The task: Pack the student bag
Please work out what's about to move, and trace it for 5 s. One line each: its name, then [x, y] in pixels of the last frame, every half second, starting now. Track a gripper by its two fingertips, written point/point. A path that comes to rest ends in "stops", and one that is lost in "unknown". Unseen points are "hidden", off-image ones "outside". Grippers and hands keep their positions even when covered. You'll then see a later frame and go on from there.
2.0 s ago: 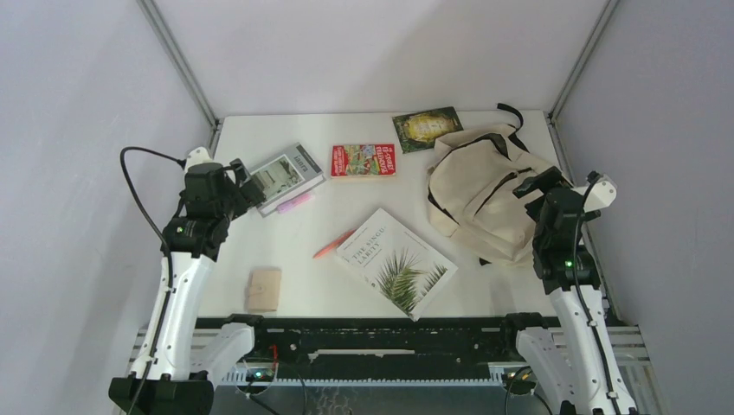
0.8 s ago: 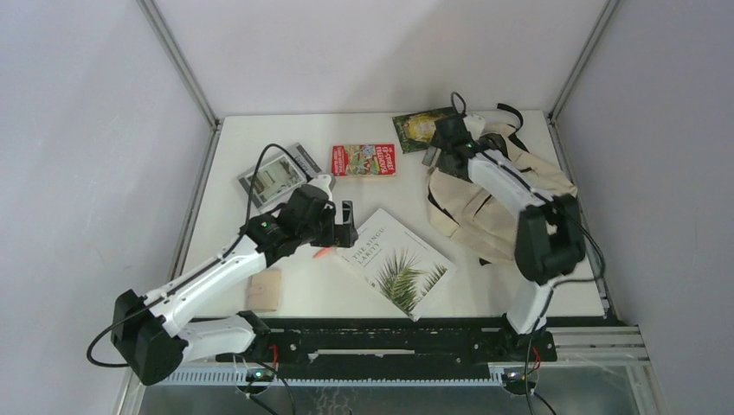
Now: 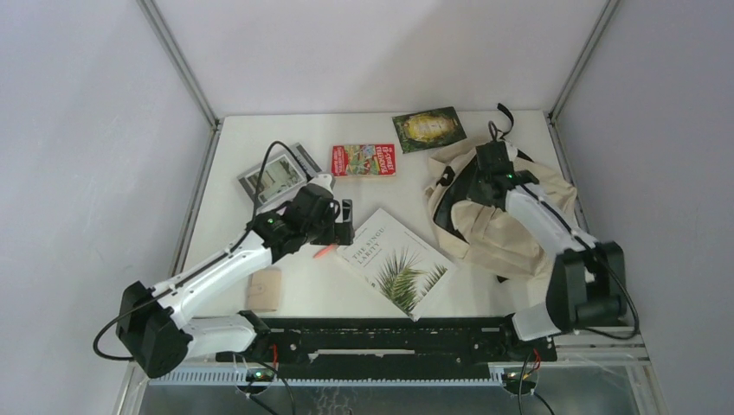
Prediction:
white book with palm leaf cover: [396, 263] [396, 263] [396, 263] [396, 263] [398, 258] [389, 249] [385, 244] [380, 239] [376, 227] [378, 215] [377, 205]
robot's left gripper: [321, 232]/[352, 233] [325, 221]/[357, 220] [302, 228]/[333, 225] [333, 258]/[359, 255] [347, 249]/[369, 240] [356, 210]/[379, 202] [343, 223]/[370, 217] [348, 248]/[374, 242] [347, 235]/[374, 228] [329, 220]/[356, 212] [327, 237]/[351, 223]
robot's right gripper: [476, 197]/[476, 197] [500, 184]/[504, 186] [449, 187]/[476, 193] [444, 251]/[470, 257] [437, 267]/[462, 274] [399, 281]/[423, 283] [407, 253]/[429, 259] [404, 242]/[404, 242] [403, 227]/[403, 227] [407, 214]/[407, 214] [404, 201]/[404, 201]

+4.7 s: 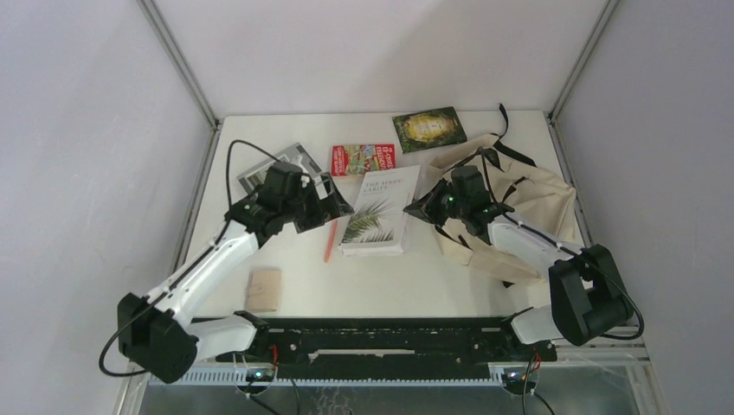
beige backpack: [502, 207] [502, 207] [502, 207] [502, 207] [502, 207] [502, 207] [502, 207] [493, 210] [469, 217] [476, 225] [474, 226]
white book with palm leaf cover: [380, 210] [375, 200] [372, 194] [366, 195] [358, 196] [341, 194] [320, 192] [330, 201] [353, 208] [379, 199] [395, 200]
robot's left gripper: [325, 221]/[352, 210] [334, 245]/[355, 227] [343, 241]/[357, 220] [344, 235]/[357, 212] [340, 213]/[345, 201] [321, 195]/[324, 190] [300, 202]/[304, 199] [298, 209]/[303, 206] [327, 212]/[331, 210] [347, 200]/[350, 198] [365, 198]/[368, 196]
robot's right gripper: [407, 208]/[407, 208] [399, 194]/[399, 194] [394, 193]/[394, 193] [388, 194]/[388, 194] [381, 202]/[381, 202] [382, 216]/[387, 222] [426, 176]/[454, 185] [453, 184]/[453, 184] [455, 195]/[455, 195] [453, 204]/[453, 204] [451, 200]/[451, 200]

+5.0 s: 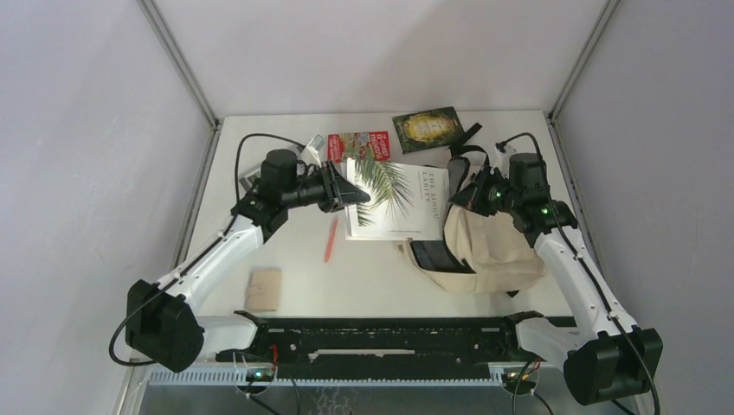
beige backpack: [474, 226] [466, 229] [475, 228] [479, 227] [483, 228] [479, 236] [466, 234] [458, 235] stops
white book with palm leaf cover: [397, 201] [412, 227] [453, 227] [460, 225] [465, 224] [464, 231] [455, 233] [448, 233] [446, 236] stops
robot's left gripper: [366, 199]/[369, 197] [381, 220]/[384, 218] [430, 221]/[433, 218] [434, 212]/[436, 209] [443, 217]/[445, 213] [444, 222]/[445, 218] [432, 208]/[435, 204] [432, 220]/[436, 217] [417, 237]/[436, 231] [400, 221]/[421, 220] [387, 223]/[401, 222]
robot's right gripper: [451, 199]/[451, 199] [446, 196]/[446, 196] [441, 197]/[441, 197] [432, 204]/[432, 204] [424, 203]/[424, 203] [422, 211]/[422, 211] [431, 210]/[431, 210] [426, 199]/[426, 199] stops

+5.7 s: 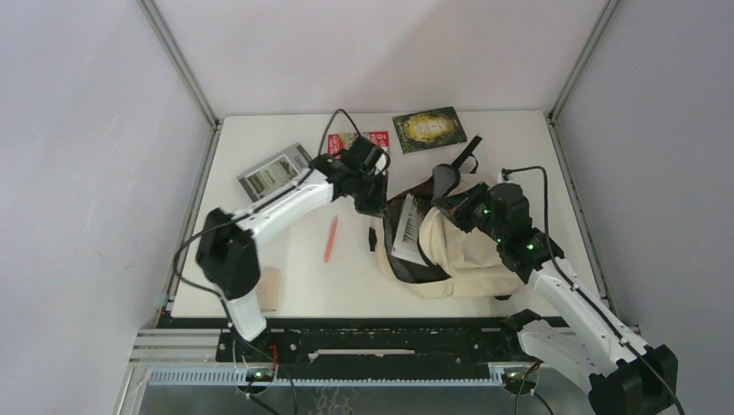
white book with palm leaf cover: [443, 237] [438, 240] [435, 242] [434, 243] [435, 242] [438, 242] [447, 242] [455, 242] [458, 242] hidden hidden
robot's left gripper: [388, 217]/[388, 217] [383, 216]/[383, 216] [373, 227]/[373, 227] [366, 225]/[373, 225] [379, 193]/[392, 192] [390, 218]/[402, 215] [384, 233]/[402, 232] [406, 236]/[418, 234] [407, 238]/[422, 236] [358, 189]/[373, 186] [303, 186]/[320, 178]
robot's right gripper: [435, 201]/[435, 201] [419, 211]/[419, 211] [396, 230]/[396, 230] [445, 199]/[445, 199] [442, 204]/[442, 204] [443, 205]/[443, 205] [443, 206]/[443, 206] [439, 206]/[439, 206] [438, 207]/[438, 207] [430, 217]/[430, 217] [401, 234]/[418, 239]

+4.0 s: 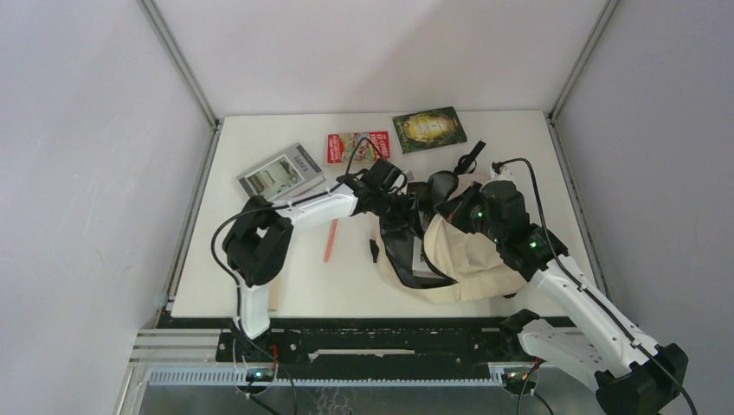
beige backpack: [451, 240] [451, 241] [451, 242] [451, 242] [451, 242] [451, 242] [451, 242] [464, 242] [471, 243] stops
robot's left gripper: [408, 239]/[423, 237] [362, 191]/[377, 188] [308, 186]/[324, 178] [250, 210]/[269, 193] [250, 205]/[261, 190] [262, 201]/[266, 194] [264, 197]/[264, 197] [266, 207]/[266, 207] [260, 212]/[264, 207] [248, 212]/[261, 196] [249, 207]/[261, 191]
robot's right gripper: [438, 207]/[438, 207] [432, 216]/[432, 216] [402, 235]/[417, 238] [408, 209]/[433, 214] [418, 205]/[444, 211] [391, 202]/[411, 205] [370, 222]/[370, 222] [424, 228]/[424, 228] [374, 183]/[385, 183] [330, 162]/[344, 165] [319, 150]/[335, 154]

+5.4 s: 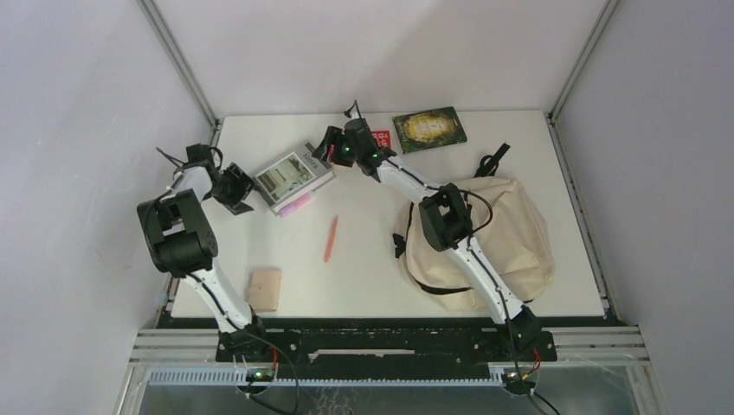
robot's left gripper: [253, 208]/[264, 192] [262, 204]/[269, 195] [266, 198]/[266, 198] [266, 199]/[266, 199] [267, 199]/[267, 199] [267, 199]/[267, 199] stops
robot's right gripper: [314, 154]/[330, 158] [309, 164]/[316, 165] [310, 164]/[321, 166] [319, 154]/[333, 159] [314, 154]/[327, 159] [314, 153]/[327, 159] [312, 153]/[326, 159] [311, 151]/[327, 159] [313, 152]/[327, 160] [326, 162]/[329, 163] [331, 164]/[331, 164]

